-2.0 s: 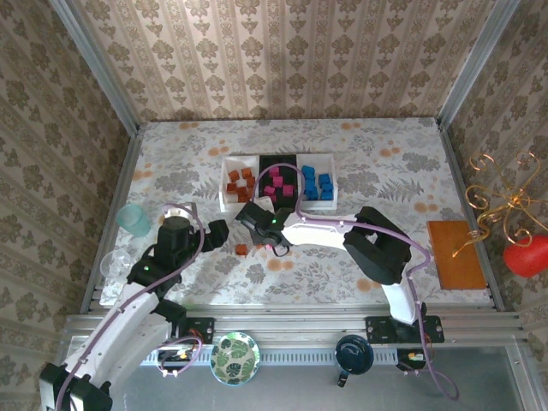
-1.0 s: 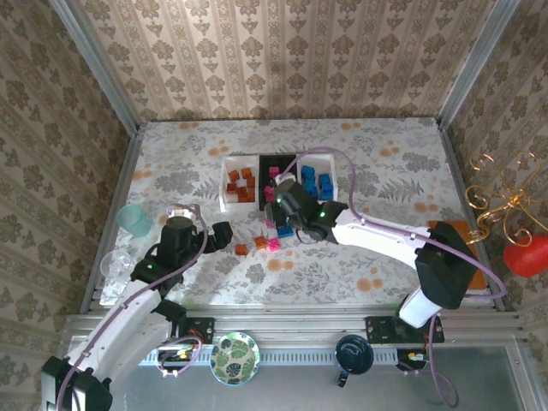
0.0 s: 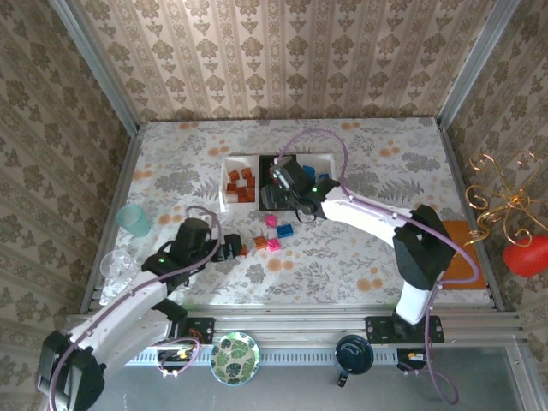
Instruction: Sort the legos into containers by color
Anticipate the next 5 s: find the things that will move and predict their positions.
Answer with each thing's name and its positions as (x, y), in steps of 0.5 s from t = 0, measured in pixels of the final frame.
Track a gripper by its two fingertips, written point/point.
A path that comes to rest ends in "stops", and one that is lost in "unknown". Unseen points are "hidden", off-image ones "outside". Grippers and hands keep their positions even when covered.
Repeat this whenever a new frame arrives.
orange lego brick: (242, 250) hidden hidden hidden hidden hidden hidden (241, 179) stops
robot's left gripper: (212, 242)/(237, 240) (227, 252)/(249, 255) (236, 247)/(246, 248) (236, 225)/(245, 226) (230, 180)/(239, 179) (228, 169)/(248, 166) (218, 195)/(246, 194) (199, 210)/(228, 207) (197, 213)/(226, 209) (195, 215)/(225, 211) (197, 220)/(226, 215)
robot's right gripper: (270, 194)/(290, 189) (282, 207)/(302, 203) (285, 205)/(306, 201) (289, 211)/(310, 208) (290, 221)/(311, 217) (285, 230)/(305, 225) (264, 246)/(280, 238) (250, 241)/(265, 233) (254, 247)/(264, 241) (248, 238)/(256, 233) (232, 179)/(240, 177)

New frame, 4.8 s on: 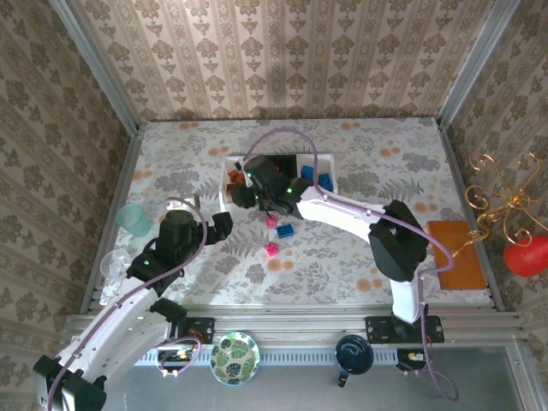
pink lego brick: (271, 249) (271, 249) (271, 249) hidden hidden hidden hidden hidden (282, 177) stops
robot's left gripper: (196, 219)/(225, 215) (199, 224)/(227, 219) (201, 224)/(229, 219) (207, 223)/(234, 218) (207, 223)/(235, 218) (208, 223)/(235, 219) (211, 225)/(238, 221) (215, 227)/(241, 223) (231, 231)/(254, 231) (260, 216)/(279, 219) (266, 218)/(281, 221)
robot's right gripper: (236, 193)/(244, 190) (230, 174)/(246, 171) (243, 183)/(263, 179) (262, 241)/(282, 232) (266, 256)/(282, 247) (268, 251)/(276, 246) (267, 188)/(275, 186) (263, 173)/(278, 171) (273, 184)/(294, 181) (298, 204)/(320, 203) (306, 198)/(327, 197)

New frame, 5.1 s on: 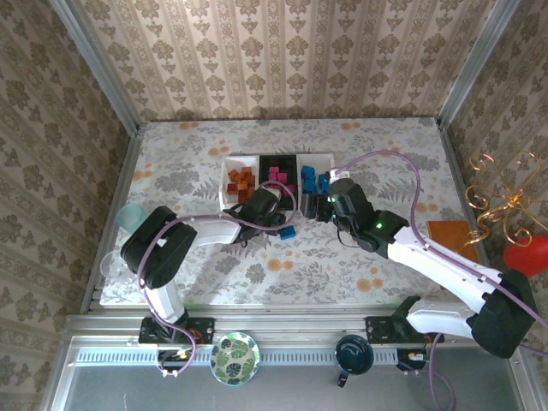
robot's left gripper: (267, 217)/(280, 220) (266, 215)/(275, 217) (271, 171)/(280, 172) (266, 170)/(287, 172) (233, 196)/(261, 199) (212, 223)/(241, 224) (214, 228)/(242, 228) (215, 229)/(243, 229) (214, 229)/(242, 229) (214, 229)/(242, 229) (212, 225)/(240, 225)
robot's right gripper: (306, 198)/(328, 197) (308, 203)/(330, 202) (313, 215)/(334, 214) (303, 230)/(325, 227) (279, 242)/(301, 235) (278, 237)/(298, 231) (280, 237)/(298, 231) (284, 236)/(297, 232) (282, 235)/(295, 231) (307, 172)/(320, 173) (304, 162)/(326, 163)

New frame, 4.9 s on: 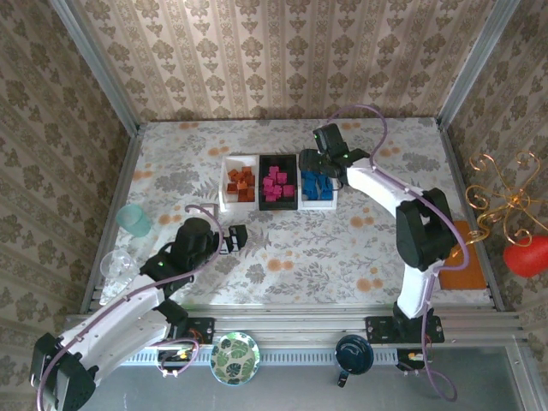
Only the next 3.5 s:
robot's left gripper: (213, 227)/(241, 227) (204, 208)/(234, 206) (180, 192)/(210, 186) (161, 183)/(192, 181) (170, 192)/(199, 194) (169, 196)/(199, 198) (161, 194)/(191, 192) (160, 194)/(190, 192)
robot's right gripper: (305, 160)/(327, 162) (313, 181)/(344, 179) (340, 187)/(373, 191) (345, 189)/(378, 192) (351, 192)/(383, 193) (367, 187)/(400, 189) (372, 192)/(403, 195) (371, 192)/(401, 195)

